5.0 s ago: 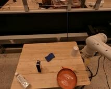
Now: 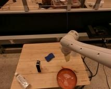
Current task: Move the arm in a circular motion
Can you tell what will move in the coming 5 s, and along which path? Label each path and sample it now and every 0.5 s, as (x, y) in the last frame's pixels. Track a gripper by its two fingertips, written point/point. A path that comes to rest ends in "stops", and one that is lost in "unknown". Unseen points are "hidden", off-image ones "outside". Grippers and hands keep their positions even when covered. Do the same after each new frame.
robot's right gripper: (66, 60)/(60, 48) (63, 60)/(55, 49) (60, 60)/(52, 49) (61, 56)/(53, 46) (63, 57)/(56, 47) (74, 57)/(68, 46) (79, 63)/(74, 51) (72, 67)/(66, 54) (59, 66)/(52, 53) (51, 55)/(43, 45) (56, 50)/(49, 40)

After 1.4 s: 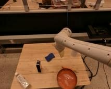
robot's right gripper: (61, 56)/(53, 46) (62, 57)/(54, 47) (71, 57)/(66, 46) (79, 61)/(74, 50) (75, 67)/(69, 54) (62, 67)/(55, 54) (52, 58)/(43, 47) (54, 50)/(47, 41) (65, 51)/(59, 42) (75, 57)/(70, 46) (77, 67)/(71, 55)

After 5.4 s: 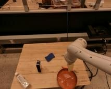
robot's right gripper: (69, 69)/(62, 56) (57, 67)/(48, 55) (53, 55)/(45, 45) (62, 49)/(54, 40) (74, 52)/(67, 42) (82, 60)/(74, 49) (78, 67)/(70, 55) (65, 67)/(56, 56) (54, 57)/(45, 48) (56, 52)/(49, 43) (68, 54)/(61, 44)

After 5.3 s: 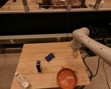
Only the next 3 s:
robot's right gripper: (74, 58)/(69, 48) (80, 65)/(72, 53) (71, 66)/(62, 55) (59, 64)/(49, 53) (51, 54)/(41, 45) (56, 53)/(49, 44) (65, 53)/(59, 44)

